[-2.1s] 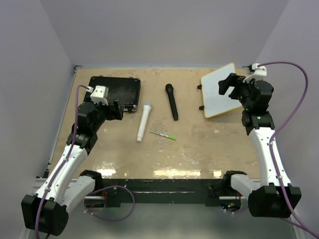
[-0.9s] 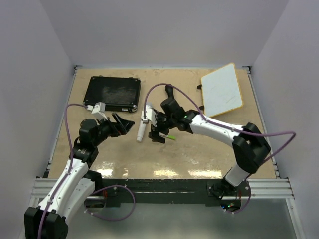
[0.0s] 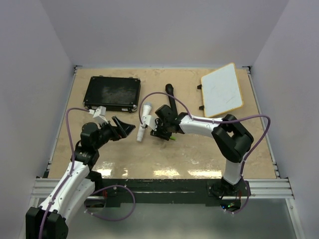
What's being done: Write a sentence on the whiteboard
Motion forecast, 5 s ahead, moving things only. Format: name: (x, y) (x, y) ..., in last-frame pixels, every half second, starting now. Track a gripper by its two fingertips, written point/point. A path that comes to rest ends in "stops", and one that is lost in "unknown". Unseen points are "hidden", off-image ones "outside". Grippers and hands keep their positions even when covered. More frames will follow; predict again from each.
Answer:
white marker pen: hidden hidden (163, 129) (163, 135) (163, 136) (163, 137) (162, 137) (160, 134) (159, 130) stops
green marker cap: (172, 138) (173, 135) (175, 131) (175, 136) (175, 137) (174, 138) (174, 138) hidden hidden hidden hidden
robot's left gripper: (124, 128)/(134, 126) (130, 132)/(138, 130) (142, 136)/(147, 135) (151, 136)/(156, 135) (156, 136)/(159, 135) (157, 136)/(160, 136) (158, 135)/(159, 135) (158, 131)/(159, 131) (158, 129)/(159, 129) (157, 129)/(160, 131) (159, 129)/(162, 131)
robot's right gripper: (161, 137)/(162, 131) (163, 135)/(163, 134) (164, 128)/(164, 127) (163, 135)/(163, 134) (163, 138)/(162, 137) (163, 138)/(162, 137) (163, 137)/(163, 136) (167, 139)/(165, 128) (166, 136)/(165, 132) (164, 137)/(164, 136) (162, 135)/(162, 135)

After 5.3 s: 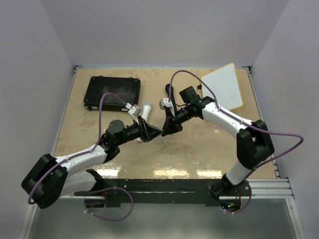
white marker pen: (161, 131) (161, 131) (160, 131) (160, 130) (160, 131) (160, 131) (160, 131) (158, 131) (149, 126) (137, 120) (130, 116)
robot's left gripper: (161, 130)/(163, 132) (161, 130)/(163, 131) (160, 128)/(162, 129) (160, 129)/(162, 130) (161, 128)/(163, 130) (162, 130)/(164, 131) (163, 131)/(164, 131) (161, 129)/(162, 129) (156, 126)/(157, 127) (133, 108)/(134, 109) (131, 114)/(132, 115)
robot's right gripper: (162, 134)/(161, 133) (162, 134)/(161, 133) (162, 135)/(161, 134) (162, 135)/(162, 134) (163, 136)/(162, 135) (163, 136)/(163, 135) (164, 138)/(163, 135) (167, 142)/(163, 132) (166, 137)/(165, 135) (181, 128)/(181, 127) (187, 124)/(190, 121)

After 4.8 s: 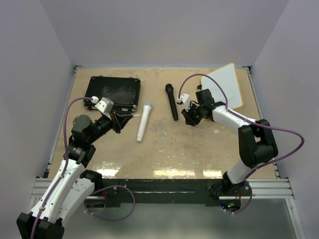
white marker pen: (130, 116) (130, 116) (131, 117) (131, 117) (132, 117) (132, 118) (132, 118) (132, 118) (132, 118) (133, 118) (137, 122)
yellow-framed whiteboard: (221, 91) (221, 91) (221, 91) (221, 91) (221, 91) (221, 91) (221, 90) (219, 90) (224, 87) (228, 90) (218, 103)
robot's left gripper: (131, 114)/(132, 115) (131, 114)/(132, 115) (131, 115)/(132, 116) (132, 115)/(133, 116) (132, 115)/(133, 116) (132, 115)/(133, 116) (132, 115)/(134, 116) (132, 115)/(134, 116) (132, 115)/(134, 116) (132, 115)/(134, 116) (136, 119)/(137, 120)
robot's right gripper: (187, 123)/(188, 121) (189, 125)/(192, 120) (223, 101)/(237, 93) (238, 94)/(254, 98) (233, 89)/(244, 91) (228, 86)/(232, 87) (226, 84)/(232, 86) (228, 82)/(228, 82) (236, 81)/(236, 81) (239, 79)/(239, 79) (222, 97)/(223, 97)

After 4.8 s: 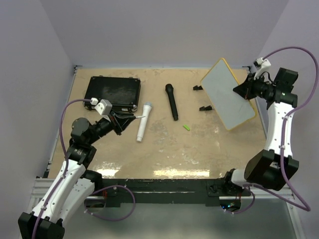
white marker pen: (134, 118) (144, 130) (162, 144) (159, 140) (150, 136) stops
yellow-framed whiteboard: (228, 94) (202, 117) (195, 129) (193, 134) (190, 139) (190, 140) stops
robot's left gripper: (134, 115)/(135, 116) (142, 127)/(143, 128) (165, 143)/(166, 145) (160, 138)/(161, 139) (149, 135)/(150, 136) stops
robot's right gripper: (234, 89)/(235, 88) (205, 110)/(205, 110) (196, 121)/(196, 121) (193, 124)/(194, 124) (192, 128)/(192, 128) stops

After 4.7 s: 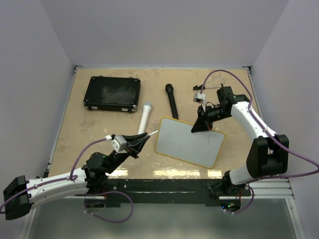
white marker pen: (149, 135) (148, 134) (146, 132) (144, 130) (143, 128) (145, 128) (147, 129) (152, 135) (154, 138) (156, 134) (156, 133)
robot's left gripper: (148, 134)/(149, 135) (147, 133)/(149, 134) (144, 130)/(146, 131) (141, 130)/(142, 131) (139, 126)/(141, 127) (136, 123)/(137, 124) (148, 128)/(149, 129) (155, 137)/(156, 138) (155, 136)/(156, 137) (157, 131)/(158, 133) (157, 131)/(158, 133)

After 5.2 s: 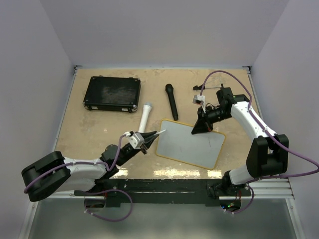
robot's left gripper: (157, 132)/(158, 133) (158, 131)/(159, 133) (161, 130)/(162, 131) (160, 131)/(161, 133) (157, 133)/(158, 134) (158, 131)/(159, 133) (158, 131)/(159, 132) (156, 134)/(157, 135) (156, 139)/(157, 140) (156, 135)/(157, 137) (157, 134)/(158, 135)

